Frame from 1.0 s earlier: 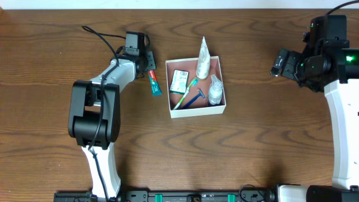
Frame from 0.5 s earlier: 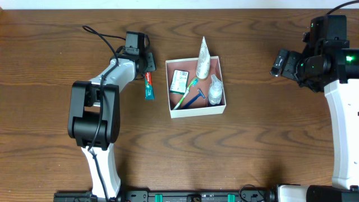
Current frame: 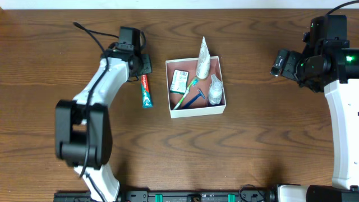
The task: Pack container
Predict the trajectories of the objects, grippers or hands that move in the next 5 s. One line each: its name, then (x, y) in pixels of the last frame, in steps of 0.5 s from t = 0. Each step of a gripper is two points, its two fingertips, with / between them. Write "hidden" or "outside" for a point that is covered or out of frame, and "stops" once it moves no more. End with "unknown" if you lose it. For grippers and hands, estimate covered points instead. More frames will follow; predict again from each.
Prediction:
red and teal toothpaste tube: (146, 90) (155, 97) (185, 94) (198, 93) stops
robot's left gripper: (142, 66)/(144, 66) (157, 71)/(159, 71) (189, 58)/(191, 58) (174, 60)/(191, 61) (121, 55)/(151, 51) (109, 55)/(140, 49) (78, 77)/(108, 66) (85, 124)/(111, 113) (96, 130)/(121, 122) stops

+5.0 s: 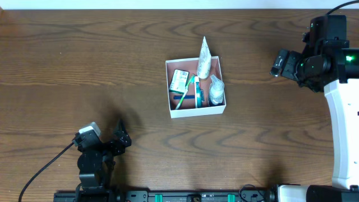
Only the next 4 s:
robot's right gripper: (274, 67)/(305, 78) (274, 74)/(305, 85) (260, 94)/(291, 95) (259, 119)/(288, 118) (257, 123)/(286, 122) stops

